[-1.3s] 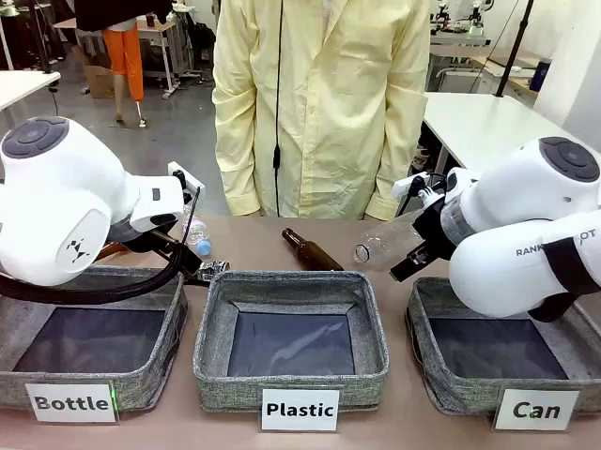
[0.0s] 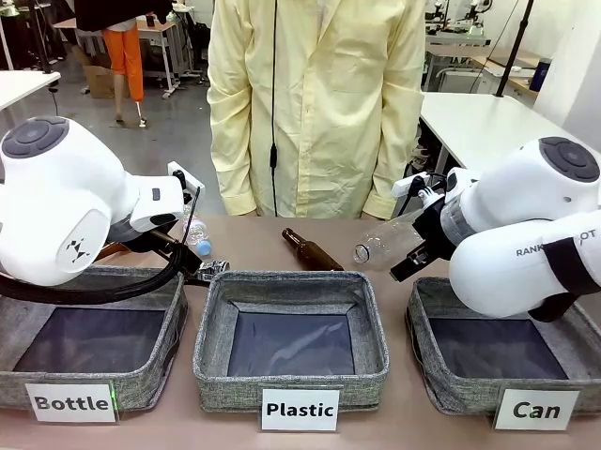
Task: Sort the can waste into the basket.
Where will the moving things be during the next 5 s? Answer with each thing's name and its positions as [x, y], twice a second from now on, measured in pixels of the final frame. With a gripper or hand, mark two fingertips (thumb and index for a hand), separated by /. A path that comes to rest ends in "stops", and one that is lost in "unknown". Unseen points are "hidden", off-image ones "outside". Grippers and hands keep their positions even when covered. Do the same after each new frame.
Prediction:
brown glass bottle: [127, 235] [127, 235] [127, 235] [127, 235] [127, 235] [127, 235] [127, 235] [123, 232] [203, 180] [304, 99] [252, 148]
right gripper: [393, 276]/[391, 270] outside outside outside outside outside outside outside [547, 221]/[549, 228] [501, 245]/[506, 248] [506, 239]/[510, 243]
hand on the left: [256, 225]/[249, 238] [257, 225]/[249, 238] [257, 225]/[250, 238] [257, 225]/[250, 238] [257, 225]/[250, 238] [259, 225]/[250, 238] [201, 215]/[183, 221] [151, 220]/[120, 226] [225, 161]/[191, 181] [291, 89]/[323, 107] [254, 130]/[251, 162]

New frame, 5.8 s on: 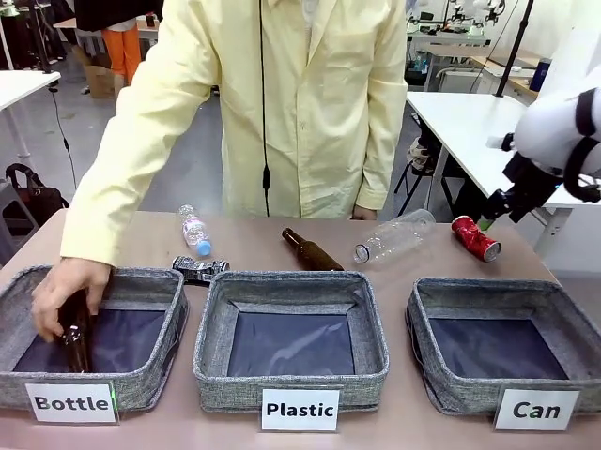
crushed red can: [476, 238] [476, 238] [476, 238] [476, 238] [478, 233] [481, 226] [490, 218] [529, 235] [555, 280] [538, 323] [511, 364]
large clear plastic bottle: [396, 236] [396, 236] [396, 236] [396, 236] [396, 236] [396, 236] [396, 236] [396, 238] [380, 213] [355, 147] [351, 116]
right gripper: [480, 226]/[485, 215] [473, 232]/[481, 219] [466, 239]/[477, 224] [461, 244]/[474, 228] [464, 239]/[477, 223] [468, 232]/[481, 216] [479, 224]/[491, 209] [525, 245]/[530, 225] [566, 298]/[560, 266] [578, 317]/[557, 278] [583, 315]/[545, 276]
hand on the left: [93, 312]/[59, 336] [147, 281]/[122, 300] [200, 249]/[185, 265] [243, 224]/[235, 237] outside outside [262, 226]/[254, 239] outside outside outside outside
hand on the right: [352, 221]/[359, 234] [348, 222]/[355, 235] [345, 223]/[352, 236] [343, 223]/[351, 236] [347, 220]/[354, 232] [349, 219]/[357, 230] [355, 208]/[362, 218] [375, 197]/[382, 207] [386, 199]/[373, 209] [380, 147]/[329, 157] [375, 124]/[327, 139]

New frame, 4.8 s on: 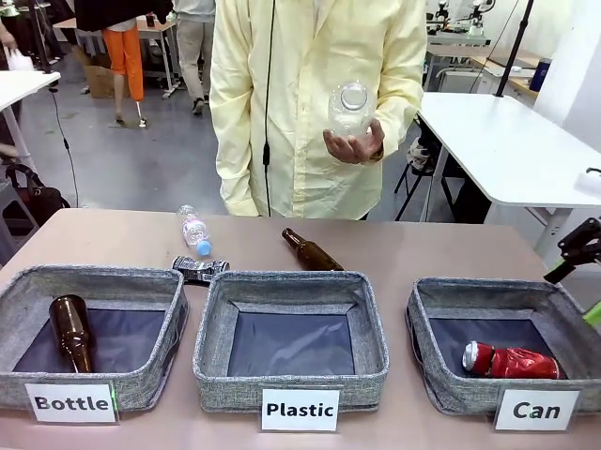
large clear plastic bottle: [351, 111] [350, 124] [310, 257] [290, 337] stops
small plastic bottle with blue cap: [194, 231] [194, 231] [194, 231] [194, 231] [194, 231] [194, 231] [194, 231] [194, 231] [194, 231] [200, 230] [221, 213]
left gripper: outside outside outside outside outside outside outside [41, 191]/[37, 178] [54, 220]/[60, 202] [58, 235]/[75, 212] [45, 218]/[70, 192]
right gripper: [586, 320]/[547, 279] [578, 308]/[541, 270] [592, 279]/[567, 244] outside outside [599, 251]/[592, 219] stops
hand on the left: outside outside outside [243, 222]/[236, 235] outside outside outside [239, 224]/[231, 237] [237, 205]/[230, 215] [232, 200]/[221, 210] [228, 206]/[217, 218]
hand on the right: [375, 122]/[326, 133] [376, 127]/[329, 149] [320, 233]/[305, 254] [294, 280]/[298, 301] [334, 189]/[336, 204] [351, 213]/[357, 222] [353, 222]/[360, 233] [347, 225]/[354, 237] [354, 226]/[361, 239] [360, 226]/[367, 239] [359, 225]/[366, 238]

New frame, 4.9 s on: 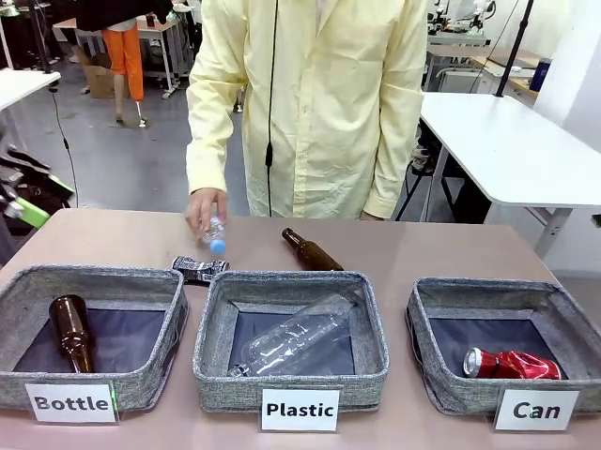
small plastic bottle with blue cap: [212, 228] [254, 155] [276, 133] [229, 299] [232, 337] stops
left gripper: [45, 221]/[71, 194] [46, 204]/[64, 182] [52, 191]/[63, 174] [72, 197]/[84, 181] [72, 199]/[84, 183] [72, 201]/[84, 185] [109, 202]/[118, 181] [158, 229]/[169, 204] [193, 259]/[205, 231] [200, 287]/[210, 257] [202, 297]/[210, 266]
hand on the left: [223, 220]/[206, 232] [248, 149]/[260, 165] [264, 124]/[288, 144] [246, 267]/[230, 291] [260, 306]/[250, 334] [256, 196]/[254, 212] [239, 223]/[232, 236] outside outside [298, 199]/[297, 212] [319, 244]/[304, 257]
hand on the right: [360, 225]/[366, 238] [358, 226]/[365, 239] [357, 227]/[363, 240] [356, 225]/[363, 238] [353, 221]/[359, 234] [346, 223]/[353, 236] [338, 220]/[346, 233] [341, 221]/[349, 235] [343, 223]/[350, 236] [354, 224]/[361, 237] [360, 225]/[366, 238]

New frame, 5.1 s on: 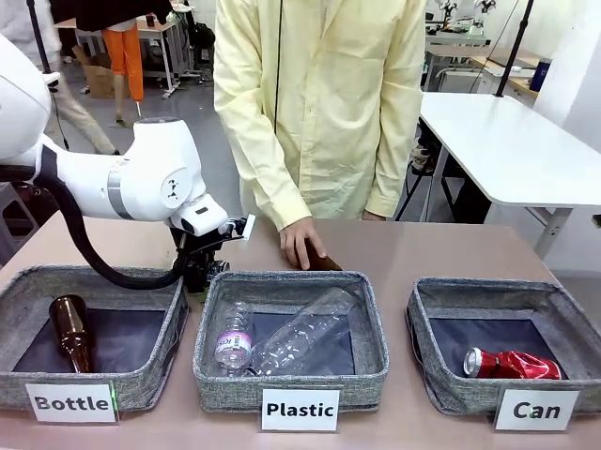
brown glass bottle: [315, 256] [314, 200] [312, 157] [310, 123] [257, 181] [165, 286] [119, 335] stops
crushed black and silver can: [200, 271] [201, 271] [198, 262] [194, 248] [126, 197] hidden hidden hidden hidden [63, 128] [223, 171]
left gripper: [202, 298]/[210, 266] [203, 291]/[208, 267] [203, 279]/[207, 258] [202, 262]/[205, 242] [141, 206]/[146, 189] outside outside outside outside [85, 136]/[89, 117] [242, 176]/[248, 157]
hand on the left: [324, 255]/[306, 268] [313, 185]/[307, 215] [304, 142]/[314, 172] [296, 116]/[324, 135] [262, 171]/[260, 197] [182, 269]/[158, 295] [135, 309]/[123, 331] [190, 180]/[182, 192] [231, 208]/[223, 220] outside outside
hand on the right: [361, 225]/[367, 238] [359, 226]/[366, 239] [358, 227]/[365, 240] [358, 227]/[364, 240] [358, 227]/[365, 240] [360, 222]/[366, 234] [356, 219]/[363, 231] [344, 222]/[352, 235] [337, 220]/[345, 233] [340, 221]/[348, 234] [344, 222]/[351, 235]

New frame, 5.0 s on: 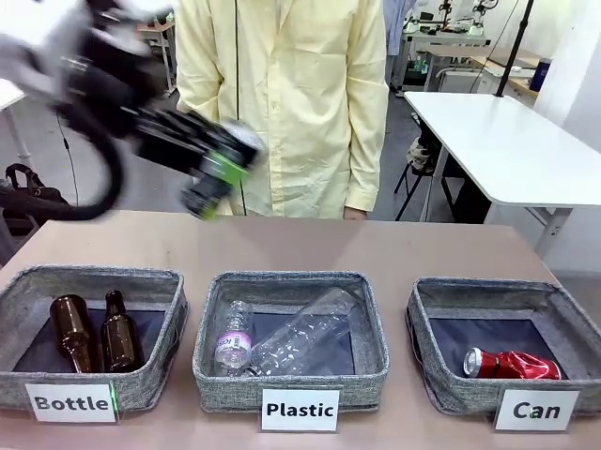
crushed black and silver can: [223, 171] [435, 276] [519, 319] [522, 318] [535, 312] [507, 293] [488, 324] [495, 323] stops
left gripper: [242, 176]/[248, 157] [462, 295]/[467, 274] [545, 342]/[549, 321] [545, 341]/[547, 319] [559, 337]/[560, 313] [530, 312]/[532, 288] [517, 310]/[511, 264] [510, 292]/[503, 248] [441, 228]/[439, 218] [301, 172]/[299, 163] [167, 205]/[167, 195]
right gripper: outside outside outside outside outside outside outside outside outside [559, 184]/[544, 239] [484, 179]/[472, 236]
hand on the right: [344, 222]/[351, 235] outside outside outside outside outside outside outside [366, 226]/[373, 239] stops

